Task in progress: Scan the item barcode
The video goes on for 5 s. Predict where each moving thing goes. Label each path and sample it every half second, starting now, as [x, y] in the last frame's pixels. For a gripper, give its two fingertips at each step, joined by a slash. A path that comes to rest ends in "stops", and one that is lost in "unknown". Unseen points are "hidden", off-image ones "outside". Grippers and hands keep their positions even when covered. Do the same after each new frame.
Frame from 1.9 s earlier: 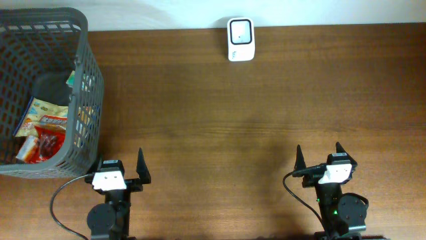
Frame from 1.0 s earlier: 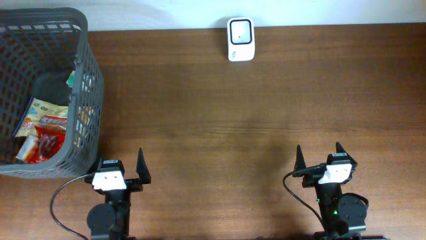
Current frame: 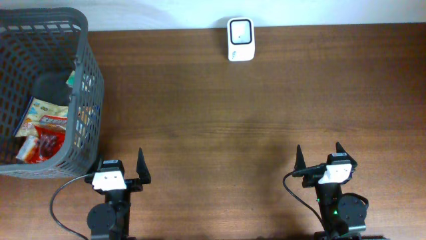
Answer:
robot's left gripper: [101, 153]/[137, 149] [101, 153]/[137, 149] [107, 140]/[148, 146] [65, 141]/[124, 149] [72, 93]/[125, 102] [35, 80]/[88, 72] outside/[32, 56] outside/[15, 77] [10, 122]/[34, 92] [31, 132]/[53, 108] [47, 134]/[69, 115]

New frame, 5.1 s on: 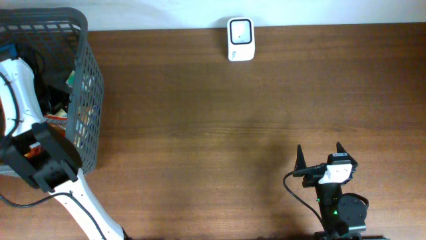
yellow snack bag: [53, 119] [53, 119] [49, 109] [44, 98] [69, 48] [168, 106] [190, 121] stops
robot's left gripper: [47, 134]/[69, 115] [59, 137]/[72, 126] [65, 132]/[65, 132] [33, 91]/[33, 91] [45, 36]/[45, 36] [193, 54]/[193, 54] [143, 40]/[183, 37] [17, 54]/[60, 31] [26, 97]/[58, 73] [27, 124]/[57, 102] [40, 143]/[68, 123]

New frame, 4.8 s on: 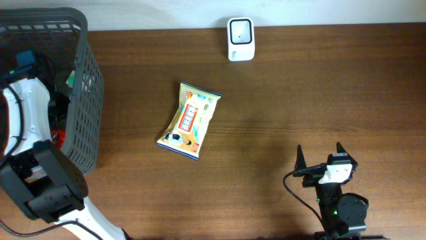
red candy bag: [49, 145] [49, 145] [54, 135] [76, 87] [139, 77] [221, 108] [232, 113] stops
orange tissue pack: hidden hidden hidden hidden hidden [27, 150] [27, 150] [27, 150] [17, 153] [10, 155] [8, 156]
gray plastic basket: [47, 93] [47, 93] [47, 93] [47, 93] [47, 93] [47, 93] [47, 93] [47, 93] [39, 95] [35, 97] [33, 98]
robot's left gripper: [34, 138]/[63, 118] [36, 150]/[62, 129] [48, 145]/[49, 144] [21, 81]/[22, 80] [177, 57]/[178, 57] [212, 96]/[240, 98] [148, 39]/[191, 41] [47, 69]/[87, 54] [44, 109]/[79, 91] [40, 112]/[74, 93] [38, 114]/[73, 96]

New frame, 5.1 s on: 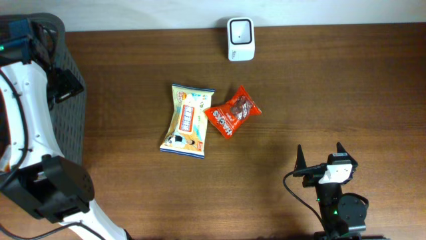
orange tissue pack: [7, 157] [3, 157] hidden hidden hidden [35, 163] [35, 163] hidden [16, 75] [179, 71] [217, 146]
robot's left gripper: [37, 116]/[72, 98] [25, 116]/[62, 99] outside/[30, 59] [35, 116]/[35, 116] [30, 115]/[46, 103] outside/[22, 127] [27, 168]/[46, 148] [38, 164]/[38, 164] [15, 62]/[15, 62] [189, 70]/[190, 70] [204, 98]/[227, 102]

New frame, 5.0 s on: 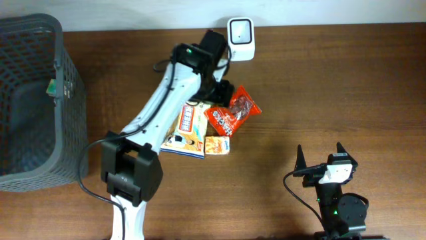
green tissue pack: [59, 89] [59, 89] [59, 89] [51, 76] [51, 76] [51, 76] [56, 82] [65, 93] stops
gray plastic basket: [35, 101] [35, 101] [35, 101] [29, 86] [29, 86] [29, 86] [32, 94] [37, 107] stops
robot's left gripper: [204, 98]/[227, 102] [51, 29]/[95, 14] outside/[14, 49] [23, 99]/[41, 75] [3, 82]/[23, 55] [8, 106]/[18, 98] [29, 145]/[29, 145] [32, 173]/[32, 173] outside outside/[24, 52] [31, 94]/[50, 73]

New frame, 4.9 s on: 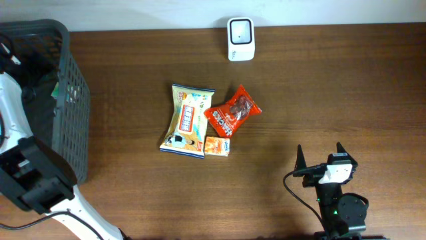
green tissue pack: [65, 93] [65, 93] [65, 93] [65, 93] [65, 93] [100, 92] [135, 92] [170, 91] [209, 115] [208, 128] [208, 128]
robot's left gripper: [28, 90]/[48, 68] [44, 104]/[63, 85] [48, 105]/[66, 86] [51, 102]/[70, 82] [63, 96]/[69, 90] [50, 87]/[53, 84] [2, 64]/[6, 60] [166, 90]/[170, 89] [192, 107]/[213, 103] [127, 90]/[166, 87] [87, 113]/[87, 113]

